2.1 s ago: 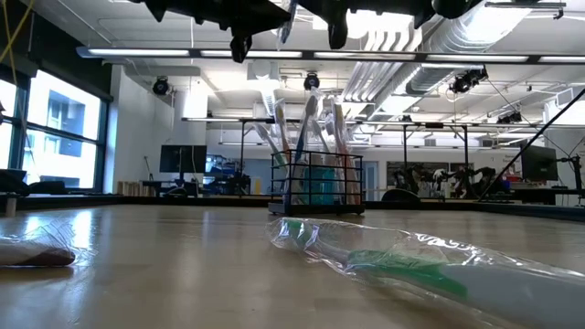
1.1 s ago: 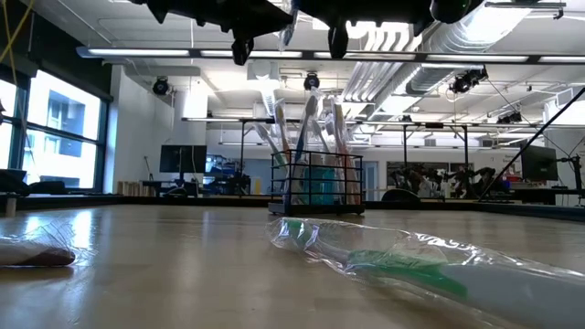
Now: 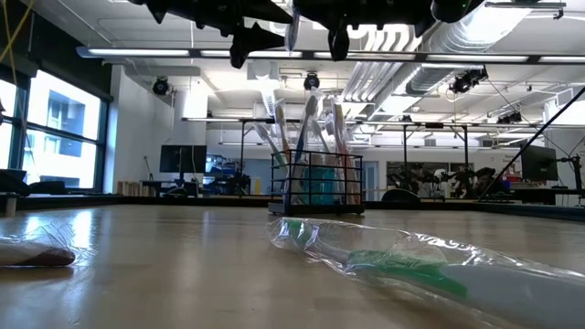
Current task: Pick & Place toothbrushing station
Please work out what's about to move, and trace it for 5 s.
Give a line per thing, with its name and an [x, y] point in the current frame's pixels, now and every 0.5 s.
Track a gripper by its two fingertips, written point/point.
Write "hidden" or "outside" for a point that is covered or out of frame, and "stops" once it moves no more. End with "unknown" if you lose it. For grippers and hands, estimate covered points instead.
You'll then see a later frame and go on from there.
blue toothbrush in plastic wrapper: [294, 17] [315, 24] [368, 57] [350, 89] [343, 98] [336, 108] [334, 120] [335, 126] [335, 128] [333, 146] [333, 152]
robot's left gripper: [289, 43]/[291, 23] [281, 51]/[283, 32] [271, 28]/[273, 10] [267, 36]/[269, 18] [265, 40]/[266, 23] [262, 46]/[264, 28] stops
robot's right gripper: outside/[295, 1] [313, 3]/[313, 4] [361, 49]/[361, 49] [346, 83]/[346, 83] [332, 94]/[332, 94] [326, 100]/[327, 100] [332, 112]/[332, 112] [334, 117]/[334, 118] [336, 122]/[337, 122] [329, 143]/[330, 144] [332, 149]/[333, 149]

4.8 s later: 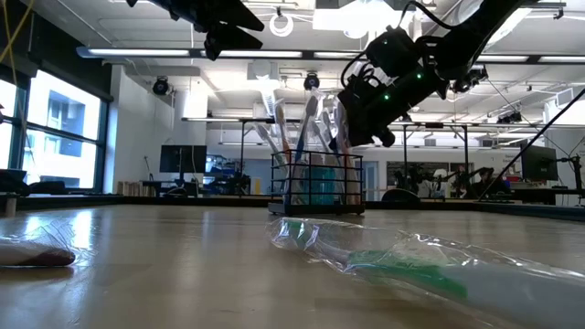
robot's left gripper: [262, 45]/[263, 29] [262, 45]/[263, 29] [262, 45]/[263, 29] [262, 45]/[263, 29] [262, 45]/[263, 29] [262, 45]/[263, 29] [262, 44]/[264, 29] [262, 43]/[263, 25] [261, 23]/outside [259, 3]/outside outside
robot's right gripper: [330, 146]/[330, 146] [332, 150]/[334, 151] [331, 145]/[337, 149] [333, 142]/[340, 147] [332, 142]/[339, 147] [336, 133]/[341, 138] [344, 133]/[350, 139] [371, 96]/[375, 106] outside outside outside

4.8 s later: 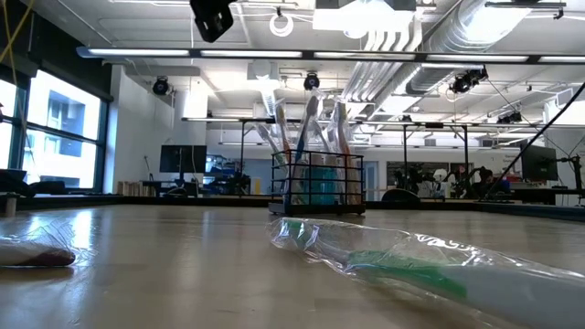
green toothbrush in plastic wrapper: [435, 269] [435, 269] [435, 269] [435, 269] [435, 269] [435, 269] [435, 269] [435, 269] [434, 264] [431, 234] [415, 137]
robot's right gripper: outside outside outside outside [356, 30]/[380, 71] [339, 126]/[379, 153] [325, 138]/[374, 172] [350, 248]/[398, 260] [374, 279]/[401, 280] [399, 272]/[401, 272] [369, 127]/[369, 127]

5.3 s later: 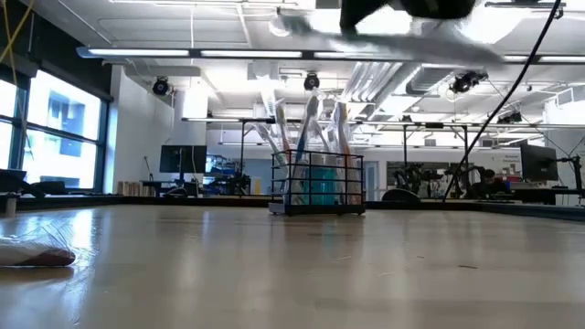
green toothbrush in plastic wrapper: [391, 42] hidden hidden hidden hidden hidden hidden hidden [284, 13] [276, 77] [283, 101]
robot's left gripper: outside outside outside outside outside outside outside outside outside [282, 47]/[283, 46] [291, 75]/[292, 75]
robot's right gripper: [352, 36]/[353, 36] outside outside outside outside outside outside outside outside outside outside

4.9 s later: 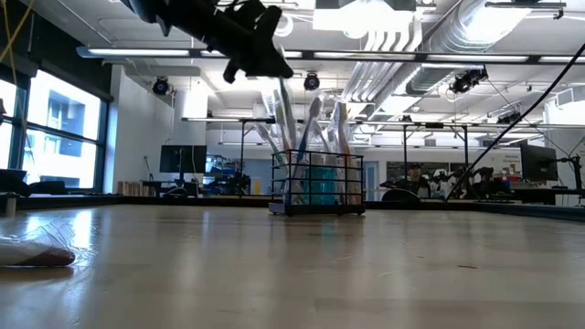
green toothbrush in plastic wrapper: [283, 98] [282, 115] [284, 139] [286, 146] stops
robot's left gripper: [291, 73]/[292, 72] [290, 87]/[290, 87] [295, 112]/[296, 112] [296, 121]/[296, 121] [297, 124]/[298, 123] [289, 130]/[296, 126] [285, 118]/[294, 113] [241, 43]/[238, 21] [134, 8]/outside [54, 58]/outside outside

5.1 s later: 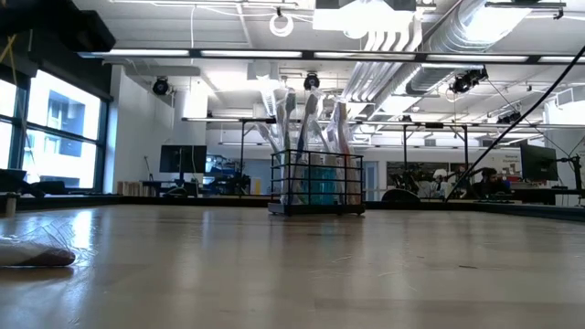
dark red toothbrush in plastic wrapper: [33, 253] [33, 253] [33, 253] [34, 252] [37, 246] [41, 241] [46, 180] [53, 82] [55, 13] hidden hidden
robot's left gripper: outside [63, 74]/outside [88, 95]/[4, 48] [2, 169]/outside outside outside outside outside outside outside outside

